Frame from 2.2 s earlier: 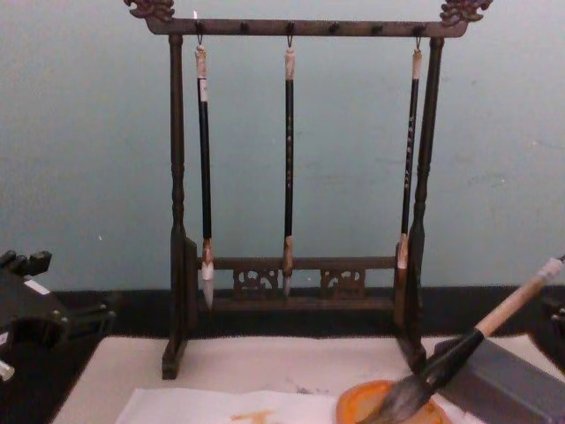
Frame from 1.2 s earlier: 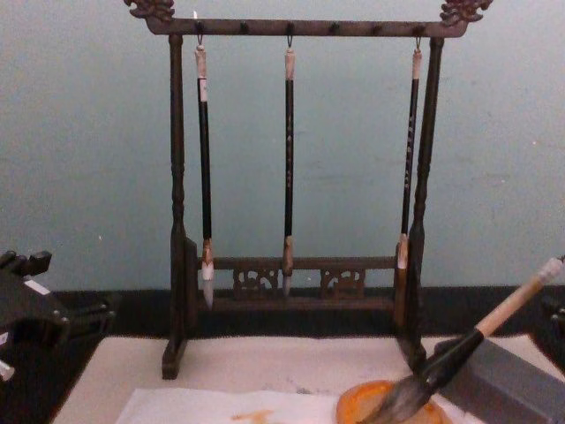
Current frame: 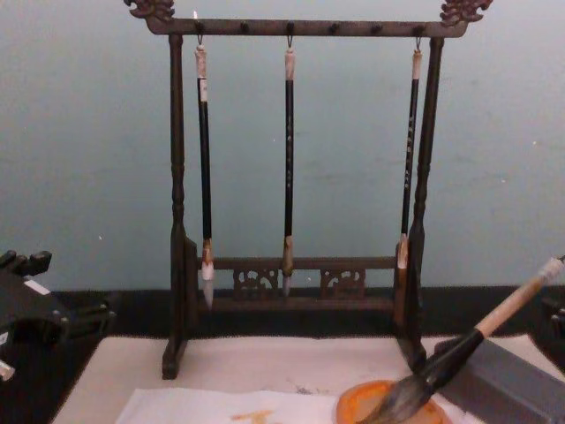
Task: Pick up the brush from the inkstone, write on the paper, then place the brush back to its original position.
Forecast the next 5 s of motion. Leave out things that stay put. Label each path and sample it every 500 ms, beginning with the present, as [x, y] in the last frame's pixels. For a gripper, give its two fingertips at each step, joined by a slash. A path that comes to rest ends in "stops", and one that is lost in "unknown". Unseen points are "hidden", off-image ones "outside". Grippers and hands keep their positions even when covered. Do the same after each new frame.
robot's right gripper: [547, 300]/outside [547, 300]/outside [547, 300]/outside [545, 295]/outside outside outside [542, 247]/outside [519, 243]/[545, 295] [522, 248]/[543, 290] [529, 261]/[539, 279] [533, 266]/[538, 275]

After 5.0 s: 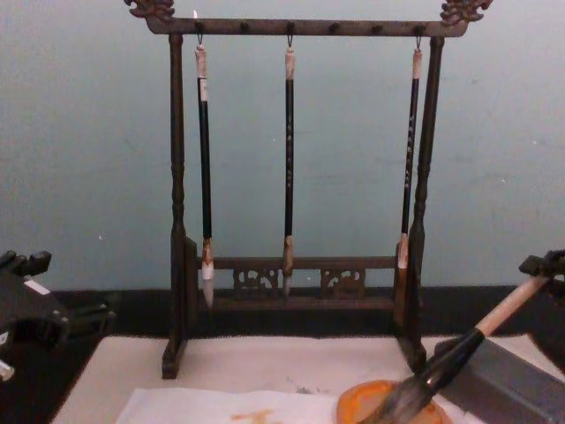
large calligraphy brush: [459, 351] [459, 345] [456, 302] [426, 288] [388, 291] [340, 323] [327, 341] [338, 348] [354, 338] [365, 325] [348, 335]
robot's right gripper: [533, 266]/[538, 275] [531, 263]/[536, 273] [531, 217]/[535, 227] [501, 168]/[505, 177] [442, 145]/[448, 153] [364, 153]/[371, 157] [348, 169]/[355, 170] [360, 184]/[368, 185] [376, 180]/[385, 180] [390, 174]/[400, 173] [380, 166]/[390, 165]

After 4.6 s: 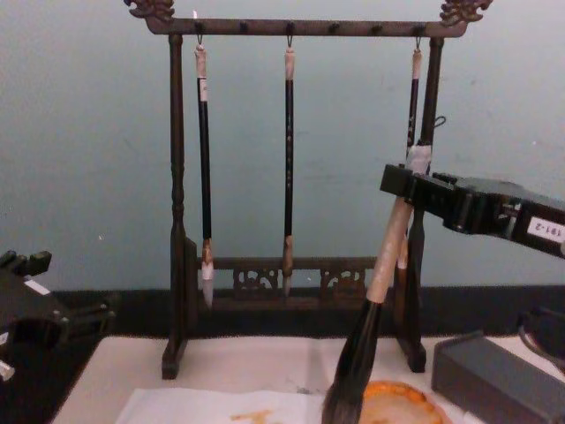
large calligraphy brush: [367, 322] [344, 338] [326, 352] [334, 358] [358, 339] [360, 326] [339, 344] [332, 359] [344, 349] [356, 329] [371, 310]
robot's right gripper: [392, 171]/[401, 170] [372, 171]/[381, 171] [350, 185]/[358, 185] [351, 198]/[360, 195] [379, 187]/[389, 185] [387, 173]/[397, 171] [367, 177]/[376, 177] [354, 194]/[362, 194] [364, 193]/[372, 192] [381, 176]/[390, 175] [389, 150]/[398, 150]

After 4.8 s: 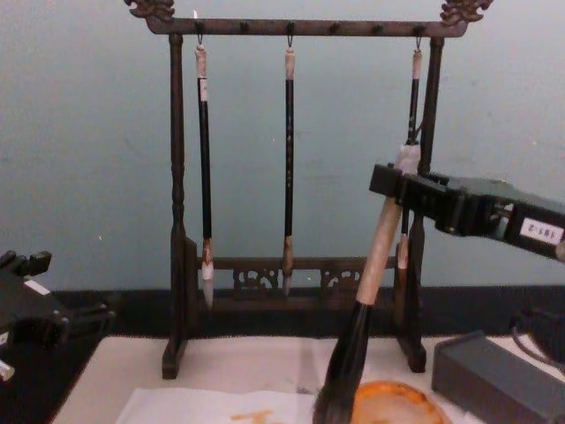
large calligraphy brush: [358, 323] [391, 291] [425, 258] [448, 255] [456, 295] [462, 330] [461, 339] [455, 342] [451, 345] stops
robot's right gripper: [381, 171]/[390, 170] [419, 113]/[427, 115] [457, 92]/[464, 97] [542, 150]/[547, 161] [549, 223]/[553, 235] [534, 248]/[539, 258] [532, 256]/[537, 266] [525, 257]/[530, 267] [519, 259]/[524, 269] [513, 252]/[525, 275] [507, 239]/[532, 288]

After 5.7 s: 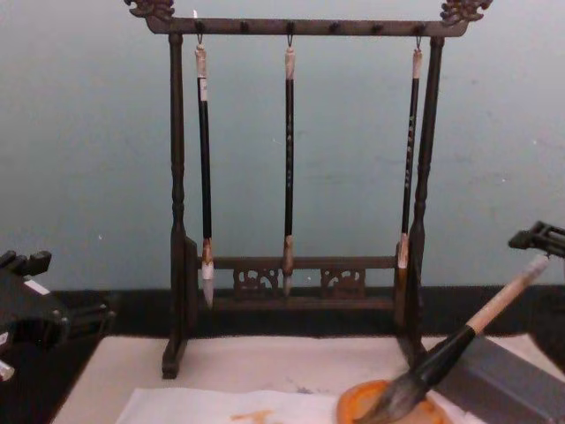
robot's right gripper: [521, 241]/[550, 298] [559, 219]/outside [508, 264]/outside [507, 288]/outside [522, 299]/outside stops

